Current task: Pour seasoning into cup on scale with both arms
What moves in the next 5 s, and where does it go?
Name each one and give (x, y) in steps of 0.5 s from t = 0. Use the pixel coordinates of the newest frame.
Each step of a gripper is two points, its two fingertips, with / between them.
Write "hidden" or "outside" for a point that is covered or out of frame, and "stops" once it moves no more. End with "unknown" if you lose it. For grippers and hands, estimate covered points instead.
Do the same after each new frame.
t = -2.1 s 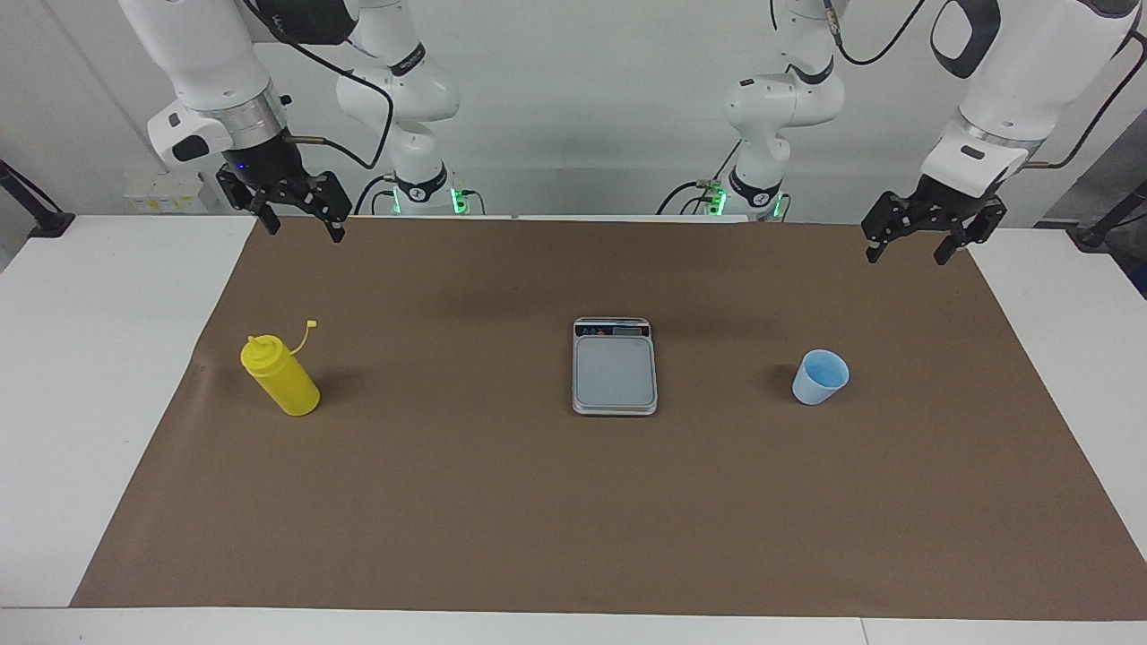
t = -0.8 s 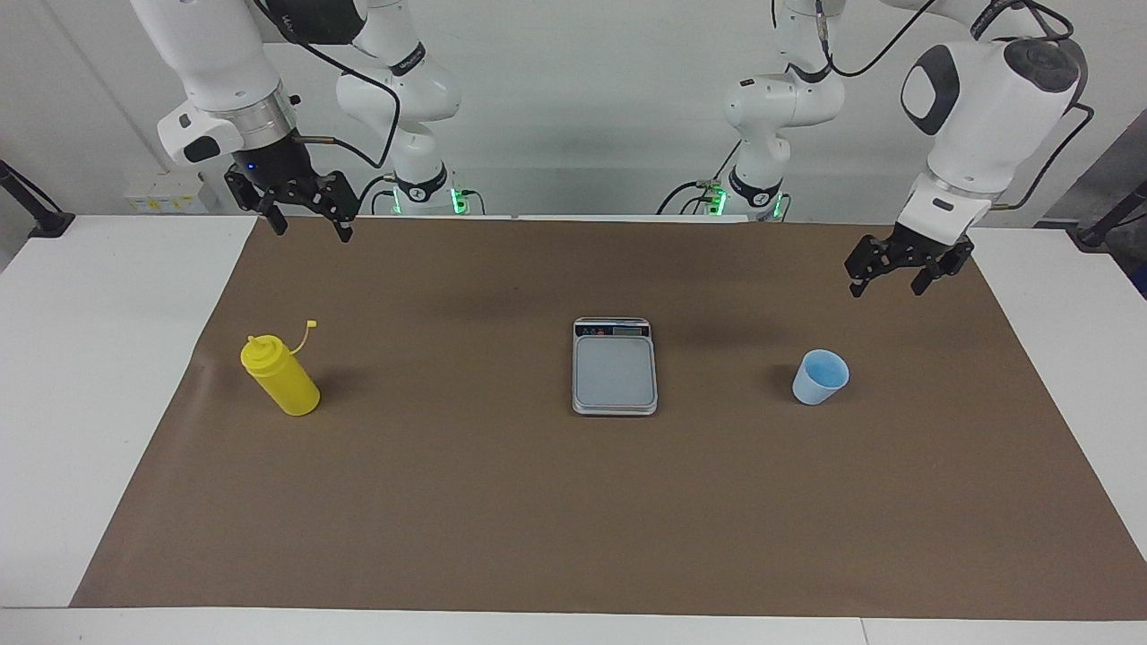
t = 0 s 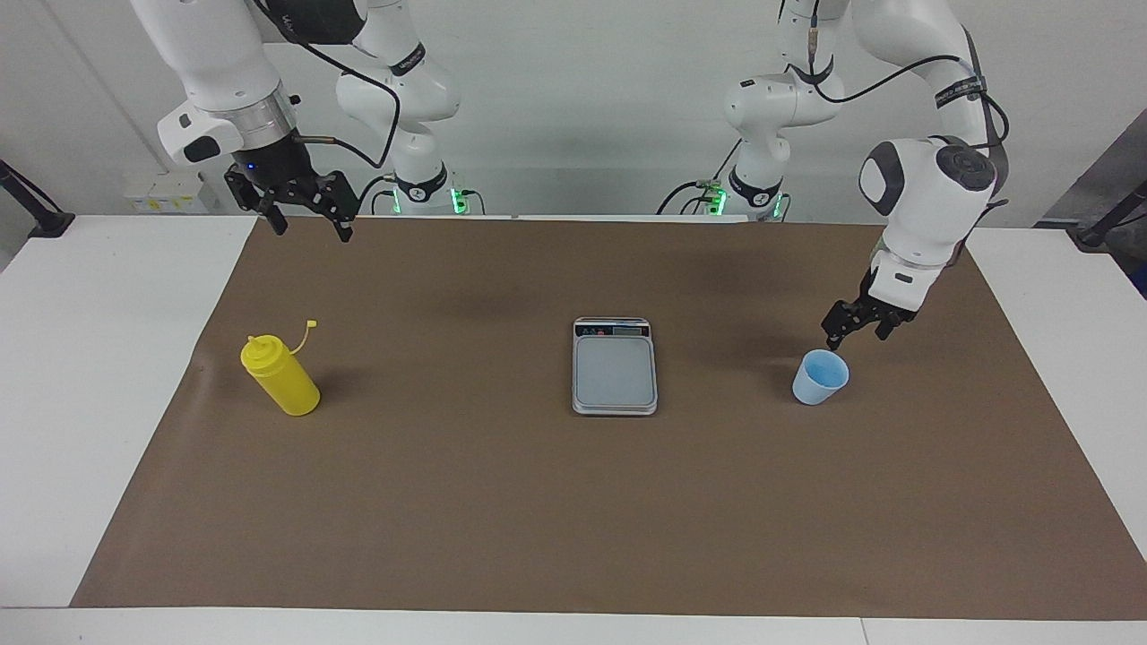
blue plastic cup: (819, 378) (819, 378) (819, 378) (820, 374) (789, 364) (700, 339) (632, 339) (613, 352) (614, 356) (619, 364) (620, 366)
robot's left gripper: (836, 350)/(881, 339) (829, 364)/(871, 351) (821, 373)/(856, 360) (829, 374)/(832, 373) (841, 360)/(843, 359) (732, 335)/(733, 334) (647, 340)/(649, 340) (632, 358)/(634, 358) (636, 365)/(638, 365) (634, 368)/(636, 367) (623, 369)/(654, 365)

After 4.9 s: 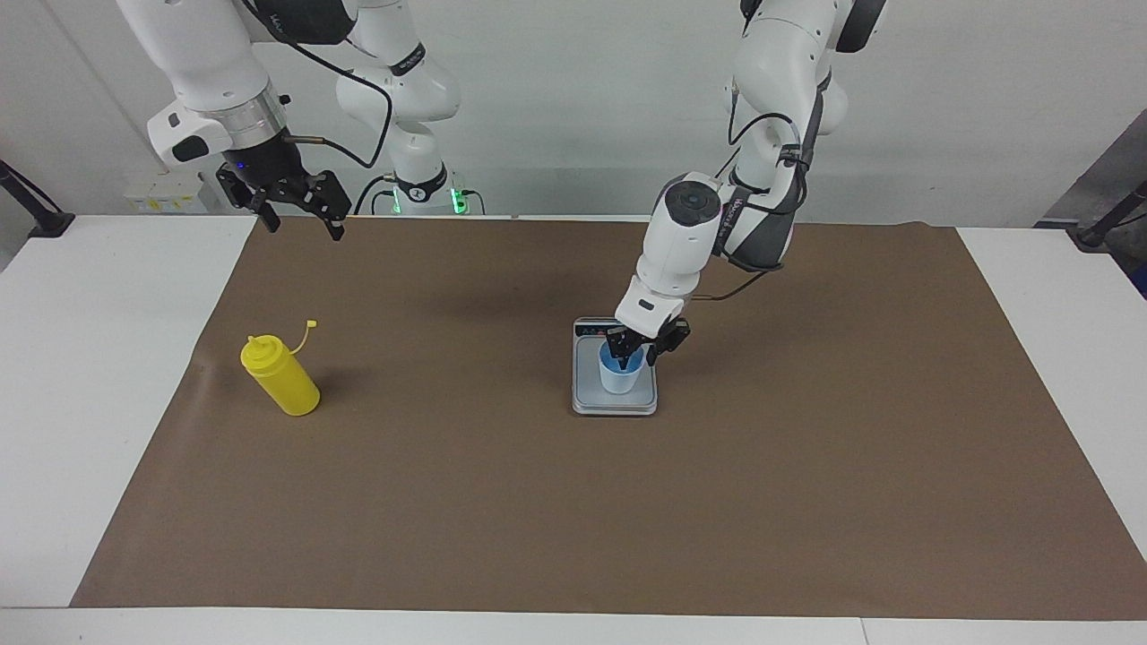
robot's left gripper: (624, 369)/(646, 366) (674, 361)/(723, 351) (775, 333)/(829, 327) (838, 291)/(897, 291) (870, 257)/(932, 258) (877, 244)/(941, 245) stops
robot's right gripper: (277, 228)/(337, 236) (277, 227)/(336, 235) (227, 236)/(278, 252) (177, 280)/(203, 312) (179, 325)/(195, 362) (210, 357)/(219, 395) (252, 357)/(257, 396) (277, 355)/(279, 396) (286, 358)/(285, 398) (287, 368)/(284, 396) (311, 377)/(307, 402)

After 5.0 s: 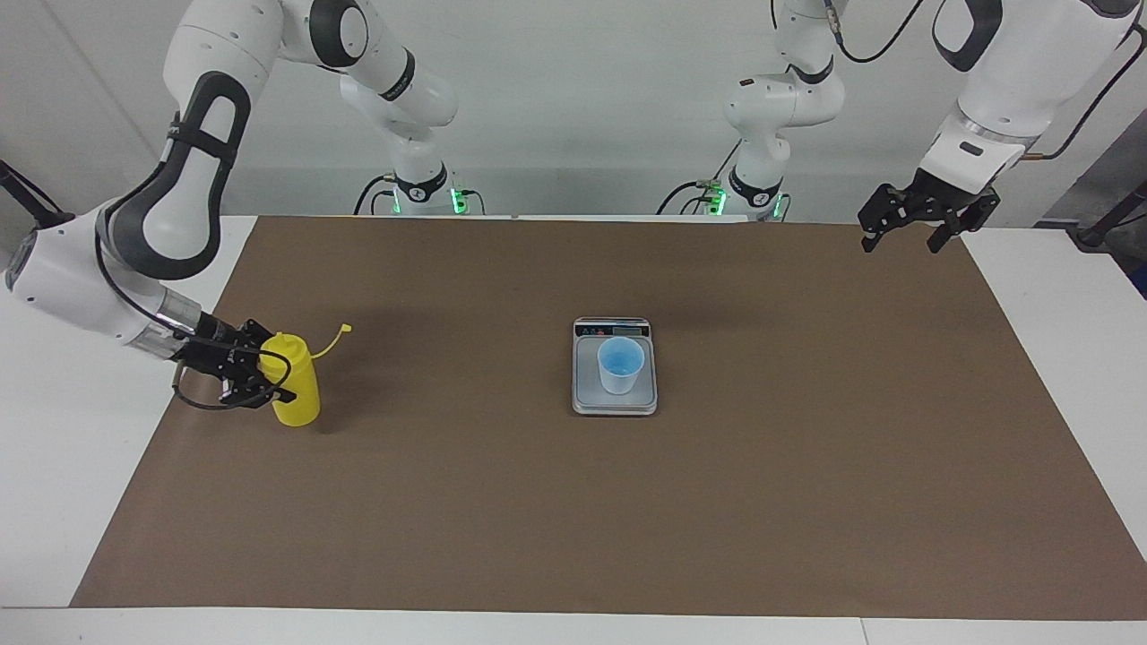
yellow squeeze bottle: (290, 380) (368, 406) (421, 418) (502, 425) (544, 425) (570, 425) (582, 420) (600, 437) (619, 445) (641, 448) (642, 450)
robot's right gripper: (312, 377)/(308, 402) (378, 403)/(374, 429) (462, 422)/(463, 443) (512, 425)/(523, 438) (538, 422)/(557, 430) (561, 420)/(588, 422) (571, 420)/(601, 418) (586, 437)/(619, 432) (600, 446)/(635, 439) (629, 448)/(663, 440) (625, 453)/(658, 445)

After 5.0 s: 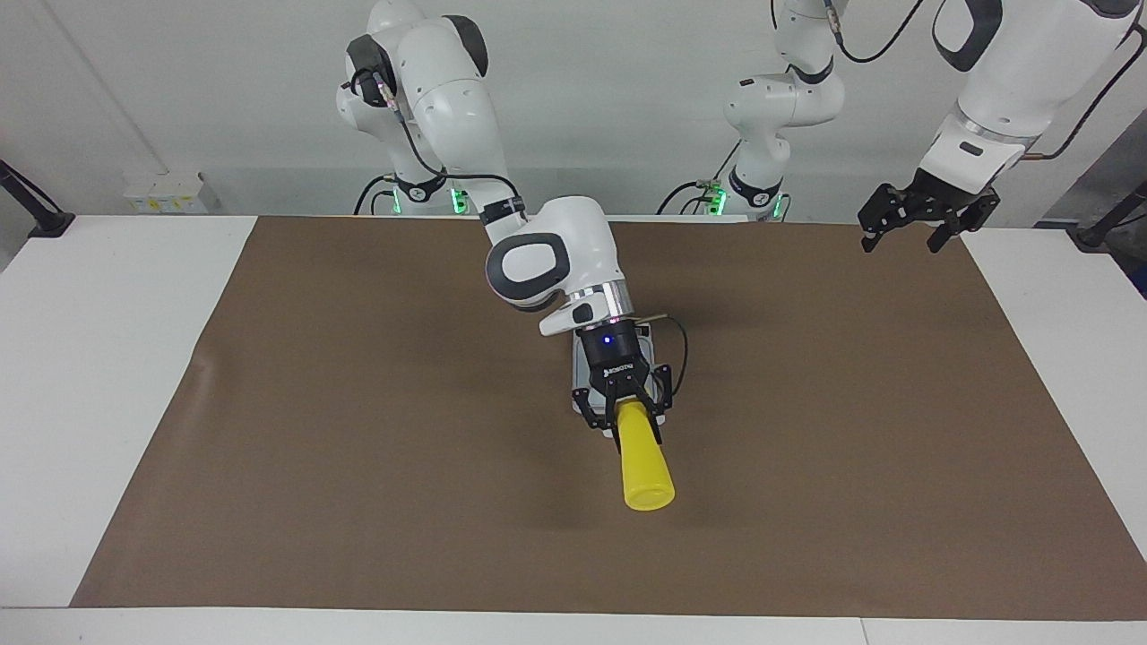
yellow squeeze bottle: (642, 450) (642, 450) (642, 439) (616, 436) (548, 421) (479, 407) (445, 384) (392, 354) (310, 354) (286, 367) (247, 376)
robot's right gripper: (625, 453)/(658, 445) (627, 452)/(661, 443) (628, 441)/(662, 433) (570, 441)/(599, 440) (514, 433)/(539, 441) (466, 407)/(493, 419) (414, 361)/(434, 378) (350, 341)/(355, 364) (315, 349)/(311, 373) (271, 366)/(258, 392) (237, 333)/(205, 376)

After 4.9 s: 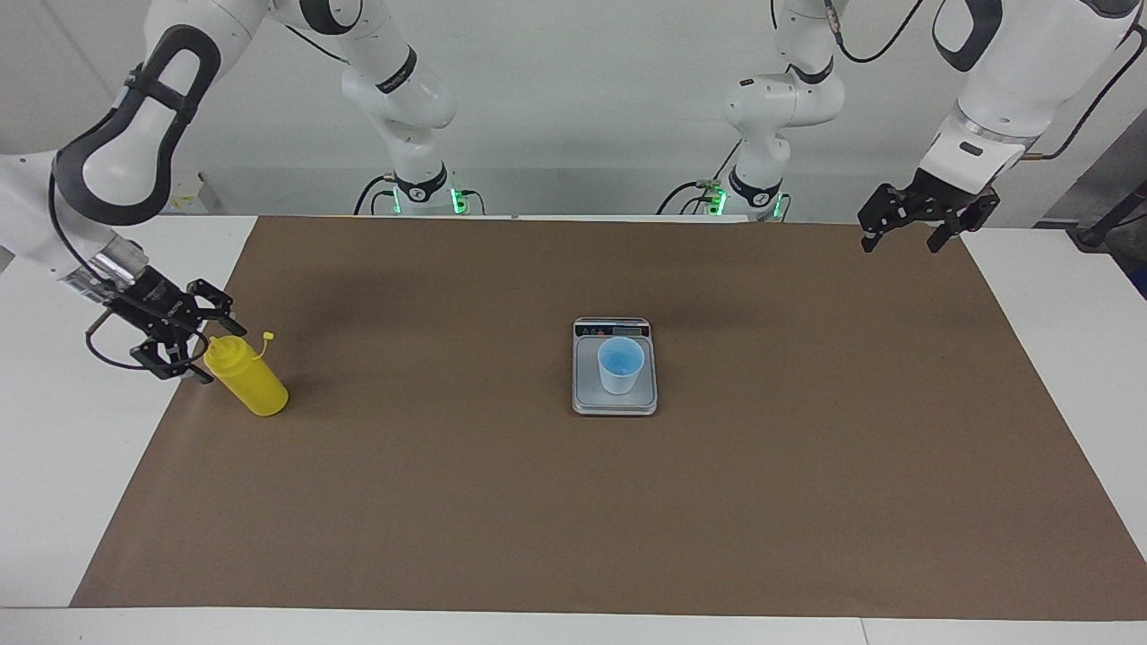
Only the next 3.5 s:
robot's right gripper: (242, 337)/(211, 380) (227, 306)/(203, 345) (280, 297)/(306, 321) (293, 291)/(341, 306) (290, 233)/(345, 245) (280, 210)/(342, 221) (278, 223)/(340, 233) (278, 224)/(341, 232)

